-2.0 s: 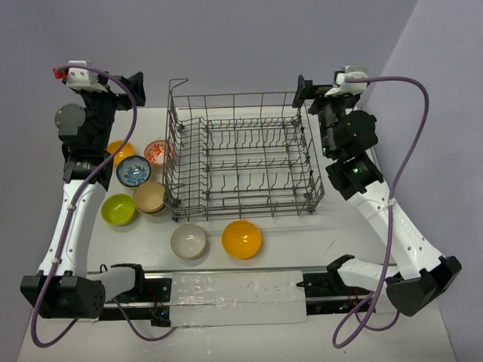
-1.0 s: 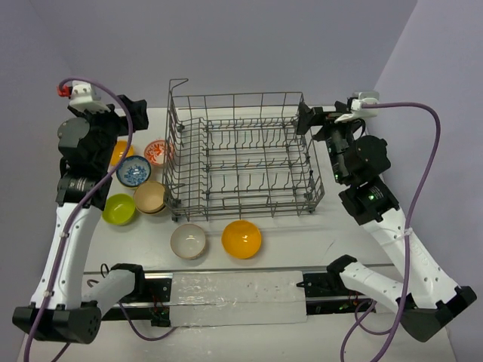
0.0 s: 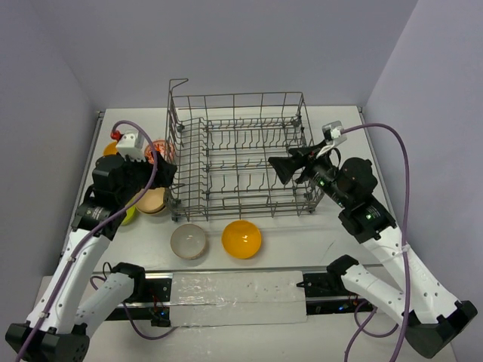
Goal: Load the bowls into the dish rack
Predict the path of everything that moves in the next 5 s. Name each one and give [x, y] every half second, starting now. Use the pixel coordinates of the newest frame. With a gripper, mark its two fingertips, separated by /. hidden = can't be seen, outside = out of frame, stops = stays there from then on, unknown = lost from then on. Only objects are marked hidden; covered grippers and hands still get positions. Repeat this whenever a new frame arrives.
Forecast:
orange bowl: [241, 239] [241, 239] [241, 239] [241, 239] [241, 239] hidden [241, 239] [241, 238] [237, 238] [219, 231] [214, 186]
robot's left gripper: [155, 165]/[176, 166] [160, 170]/[178, 171] [163, 169]/[174, 170] stops
robot's right gripper: [269, 157]/[288, 149] [261, 177]/[267, 173] [248, 202]/[251, 198] [239, 225]/[240, 224] [233, 248]/[238, 239] [234, 258]/[240, 247] [232, 261]/[237, 250] [234, 255]/[236, 252] [233, 256]/[233, 256] [216, 251]/[216, 251] [212, 191]/[212, 191]

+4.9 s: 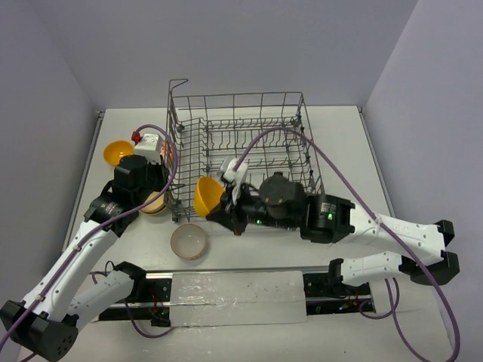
orange bowl: [209, 198] [236, 128] [229, 116] [214, 118] [210, 119] [212, 121] [215, 123] [216, 121] [226, 113] [257, 112] [272, 113]
robot's right gripper: [207, 213]/[207, 213] [232, 132]/[232, 132] [228, 113]/[228, 113] [214, 112]/[214, 112] [211, 112]/[211, 112] [213, 115]/[213, 115] [218, 118]/[218, 118] [217, 116]/[217, 116] [223, 103]/[223, 103] [262, 109]/[262, 109] [275, 109]/[275, 109]

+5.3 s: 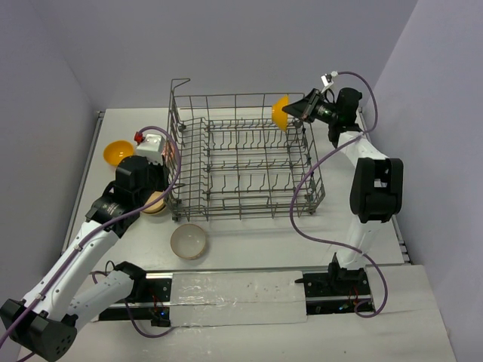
orange bowl: [281, 113] [282, 114] [284, 114] [290, 119] [291, 126] [291, 129] hidden [291, 129] stops
robot's left gripper: [167, 169]/[169, 170] [167, 169]/[169, 170] [167, 169]/[169, 170] [167, 169]/[170, 169] [167, 169]/[170, 169] [167, 169]/[170, 169] [167, 169]/[169, 169] [167, 169]/[169, 169] [163, 169]/[176, 171] [158, 166]/[176, 167] [148, 156]/[168, 158]
robot's right gripper: [283, 108]/[283, 108] [285, 109]/[285, 109] [288, 110]/[288, 110] [292, 116]/[296, 118] [294, 111]/[304, 116] [296, 110]/[309, 114] [241, 117]/[256, 110] [218, 169]/[231, 157] [214, 194]/[225, 180] [218, 199]/[229, 185] [217, 201]/[228, 186]

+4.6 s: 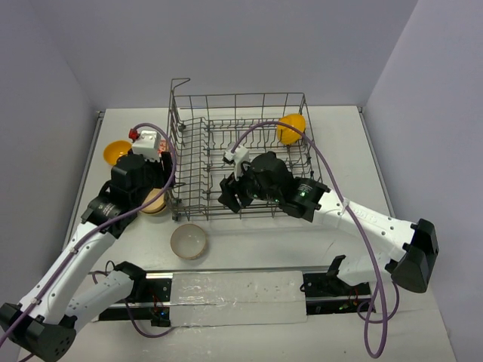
white bowl with dark stripes: [189, 241] [189, 241] [189, 241] hidden [189, 241] [189, 241] [191, 240] [195, 235] [202, 215] [209, 194] [218, 175]
robot's left gripper: [157, 164]/[175, 166] [144, 156]/[165, 156] [123, 161]/[148, 156] [122, 166]/[147, 158] [130, 167]/[154, 161] [134, 170]/[158, 165] [134, 170]/[158, 165] [136, 170]/[159, 165] [139, 169]/[162, 166] [147, 167]/[167, 165] [140, 162]/[161, 159]
robot's right gripper: [218, 200]/[230, 186] [216, 203]/[227, 188] [201, 244]/[207, 224] [196, 266]/[200, 246] [187, 271]/[191, 250] [181, 267]/[186, 248] [187, 254]/[189, 247] [189, 254]/[189, 254] [186, 256]/[186, 256] [190, 232]/[190, 232] [213, 193]/[213, 193]

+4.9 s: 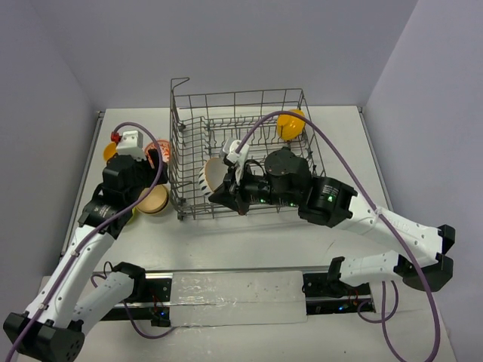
white bowl with dark stripes: [215, 179] [226, 165] [241, 144] [254, 126] [259, 119] [263, 115] [259, 115] [256, 112] stops
robot's left gripper: [145, 165]/[166, 163] [151, 153]/[168, 151] [164, 163]/[176, 163] [170, 166]/[174, 166] stops
robot's right gripper: [210, 195]/[210, 195] [219, 180]/[219, 180] [237, 151]/[237, 151] [244, 127]/[245, 127] [253, 118]/[253, 118] [258, 111]/[258, 111] [255, 110]/[255, 110] [254, 107]/[254, 107] [251, 111]/[251, 111] stops

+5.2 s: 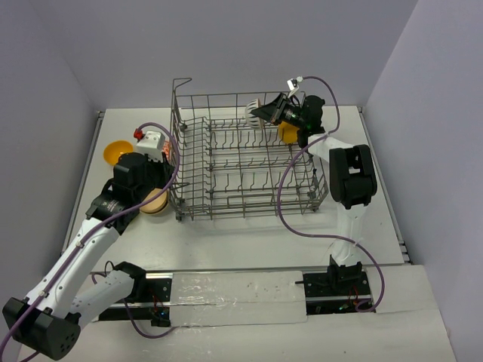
robot's right gripper: [251, 112]/[251, 112] [250, 112]/[250, 112] [252, 113]/[252, 113] [253, 114]/[253, 114] [254, 113]/[254, 114] [253, 114]/[253, 114] [254, 112]/[254, 112] [254, 111]/[254, 112] [256, 113]/[257, 114] [255, 121]/[256, 125] [260, 122]/[263, 127]

